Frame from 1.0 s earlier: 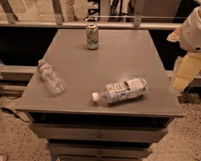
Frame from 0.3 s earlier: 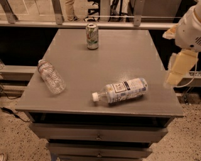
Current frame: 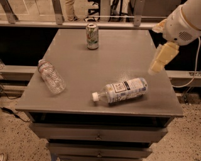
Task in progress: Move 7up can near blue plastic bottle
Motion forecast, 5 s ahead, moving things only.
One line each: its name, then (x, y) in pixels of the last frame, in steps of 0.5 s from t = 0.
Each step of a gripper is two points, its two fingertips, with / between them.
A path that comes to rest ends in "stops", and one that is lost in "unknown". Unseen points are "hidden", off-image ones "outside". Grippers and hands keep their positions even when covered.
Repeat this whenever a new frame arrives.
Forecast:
7up can: (92, 36) (92, 36) (92, 36) (92, 36) (92, 36) (92, 36) (92, 36) (92, 36) (93, 34) (97, 34) (104, 35)
robot gripper: (152, 74)/(150, 70) (134, 62)/(132, 59) (125, 57)/(123, 54) (117, 53)/(115, 50) (100, 49)/(99, 46) (90, 47)/(90, 43) (89, 44)/(90, 40) (87, 39)/(89, 34) (87, 35)/(90, 31) (91, 35)/(94, 30) (99, 36)/(101, 31)

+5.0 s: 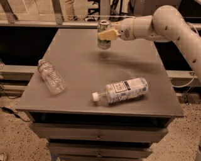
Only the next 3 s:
7up can: (104, 35) (115, 41) (125, 51) (131, 57) (133, 62) (133, 64) (135, 66)
robot gripper: (99, 36)/(101, 31) (110, 43)/(112, 36) (121, 54)/(123, 44) (127, 61)/(130, 50) (130, 66)/(133, 54) (133, 71)/(132, 53) (143, 79)/(134, 46)

